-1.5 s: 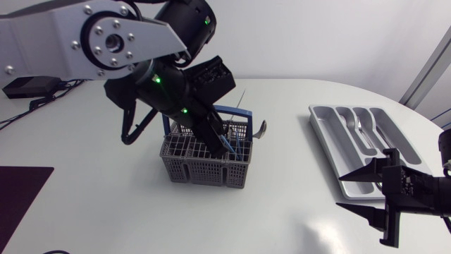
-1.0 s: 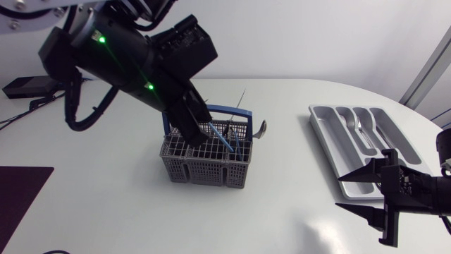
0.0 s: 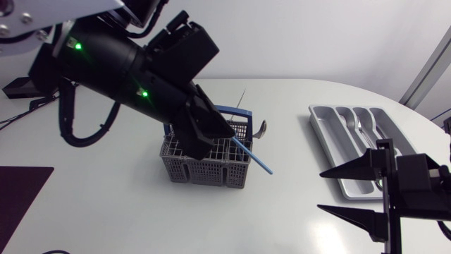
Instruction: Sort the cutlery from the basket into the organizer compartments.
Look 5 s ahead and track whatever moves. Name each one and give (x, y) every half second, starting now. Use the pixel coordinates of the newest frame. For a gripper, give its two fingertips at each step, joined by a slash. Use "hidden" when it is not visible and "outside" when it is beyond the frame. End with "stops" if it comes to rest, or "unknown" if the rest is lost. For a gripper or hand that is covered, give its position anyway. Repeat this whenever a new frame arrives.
blue chopstick: (251, 154) (259, 163) (267, 172) (276, 181) (281, 176) (320, 157) (353, 138) (354, 141) (348, 152) (343, 164) (343, 164)
robot's left gripper: (231, 142)/(231, 142) (254, 158)/(254, 159) (257, 163)/(257, 164) (258, 164)/(258, 164) (242, 121)/(259, 136) (213, 99)/(236, 121) (220, 128)/(238, 157) (222, 126)/(238, 156) (226, 125)/(242, 155) (235, 132)/(243, 145) (240, 140)/(241, 141)
robot's right gripper: (316, 209)/(319, 177) (287, 193)/(290, 165) (273, 188)/(275, 171) (271, 184)/(271, 181) (274, 183)/(274, 182) (318, 158)/(318, 157) (353, 136)/(353, 136) (354, 142)/(355, 142) (344, 150)/(348, 150) (340, 151)/(351, 150) (340, 149)/(354, 147)

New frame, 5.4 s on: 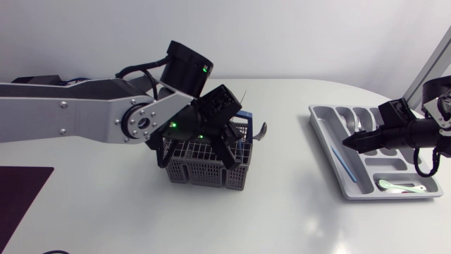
blue chopstick: (240, 149) (239, 137) (233, 122) (245, 126) (263, 146) (268, 150) (277, 148) (310, 139) (346, 134) (358, 140) (356, 146)
robot's left gripper: (241, 141)/(241, 141) (238, 120)/(238, 120) (227, 100)/(227, 100) (234, 100)/(234, 100) (256, 121)/(256, 121) (261, 123)/(261, 123) (248, 106)/(259, 114) (191, 77)/(213, 87) (198, 132)/(215, 162) (208, 142)/(227, 169) (203, 136)/(223, 161)
robot's right gripper: (340, 144)/(360, 140) (334, 142)/(358, 132) (315, 143)/(337, 124) (292, 162)/(308, 133) (271, 174)/(278, 156) (264, 165)/(268, 157) (265, 163)/(265, 163) (308, 145)/(309, 145) (343, 142)/(343, 142) (351, 148)/(352, 148) (350, 154)/(350, 154)

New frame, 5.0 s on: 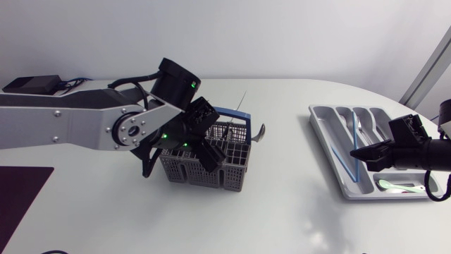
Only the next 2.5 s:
blue chopstick: (356, 146) (357, 147) (352, 160) (346, 174) (345, 170) (343, 167)
robot's left gripper: (203, 136)/(223, 161) (205, 134)/(225, 158) (180, 91)/(209, 116) (155, 99)/(183, 123) (142, 120)/(166, 143) (149, 139)/(155, 145)
robot's right gripper: (350, 154)/(350, 154) (352, 155)/(352, 155) (348, 158)/(348, 158) (340, 167)/(343, 166) (324, 143)/(341, 136) (289, 130)/(293, 128)

